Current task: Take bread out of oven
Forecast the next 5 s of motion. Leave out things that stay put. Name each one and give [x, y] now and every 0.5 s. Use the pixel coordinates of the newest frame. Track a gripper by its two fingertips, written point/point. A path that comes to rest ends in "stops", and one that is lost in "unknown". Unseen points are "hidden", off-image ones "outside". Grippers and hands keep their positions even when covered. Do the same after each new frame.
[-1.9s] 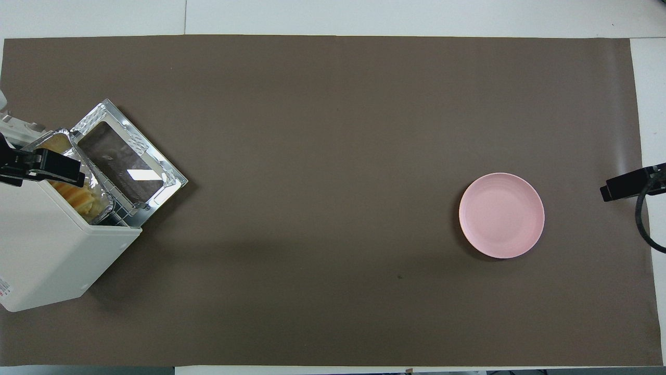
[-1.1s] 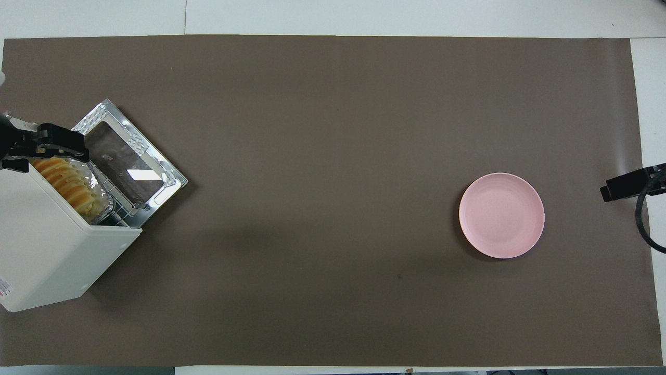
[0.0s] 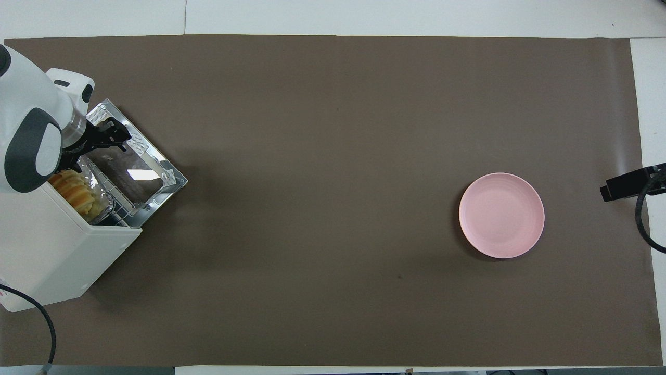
aluminium foil tray: [70, 178] [77, 178] [83, 172] [173, 165] [258, 161] [284, 176] stops
golden ridged bread: [66, 183] [72, 181] [78, 174] hidden hidden [283, 170] [285, 175] stops
robot's left gripper: [119, 147]/[78, 167] [123, 159]/[97, 172] [110, 168]/[109, 168] [181, 122]/[180, 122] [289, 162]/[288, 162] [312, 185]/[311, 185] [317, 183]/[302, 183] [264, 142]/[221, 151] [121, 156]/[70, 169] [98, 188]/[42, 200] [98, 187]/[41, 199]
robot's right gripper: [665, 183]/[608, 193] [665, 183]/[608, 193] [665, 183]/[608, 193] [665, 183]/[608, 193] [665, 183]/[608, 193] [665, 183]/[608, 193] [664, 182]/[606, 193] [664, 185]/[606, 196] [629, 189]/[571, 199] [503, 195]/[449, 195] [396, 193]/[352, 185]

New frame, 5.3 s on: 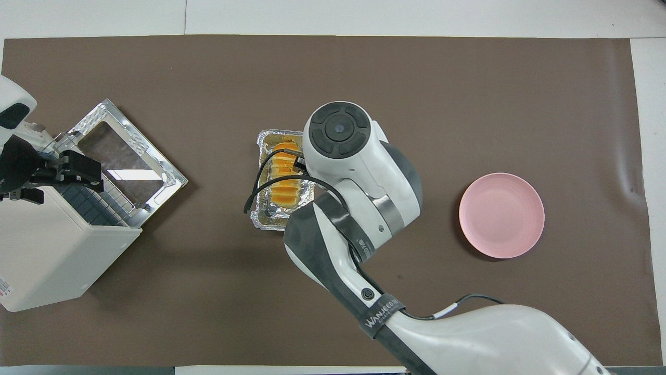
aluminium foil tray: [286, 180] [286, 180] [286, 180] [289, 180] [300, 176] [384, 124] [458, 104] [479, 103] [487, 105] stops
golden ridged bread: [285, 175] [285, 175] [285, 175] [288, 175] [297, 169] [381, 119] [451, 100] [470, 100] [478, 102] stops
robot's right gripper: [352, 188]/[313, 174] [337, 177]/[301, 164] [339, 181]/[304, 173] [326, 182]/[315, 180] [329, 174]/[328, 174] [413, 117]/[413, 117] [489, 95]/[488, 95] [516, 98]/[515, 99] [511, 99]/[510, 99] [521, 98]/[500, 100] [516, 94]/[478, 100]

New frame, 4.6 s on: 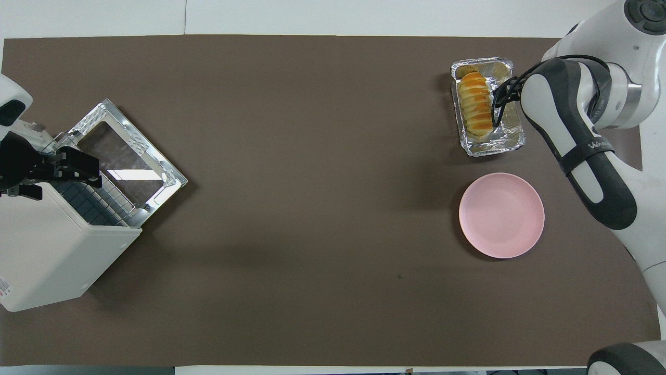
golden ridged bread: [476, 103] [476, 103] [476, 103] [477, 103] [479, 102] [494, 100] [507, 132] [505, 184] [499, 211] [493, 217] [491, 218]
robot's right gripper: [527, 100]/[497, 103] [509, 91]/[470, 98] [504, 101]/[467, 107] [499, 106]/[468, 110] [485, 107]/[480, 108] [499, 103]/[495, 103] [516, 130]/[513, 131] [513, 195]/[510, 195] [501, 222]/[498, 222] [510, 221]/[489, 222] [559, 196]/[513, 198]

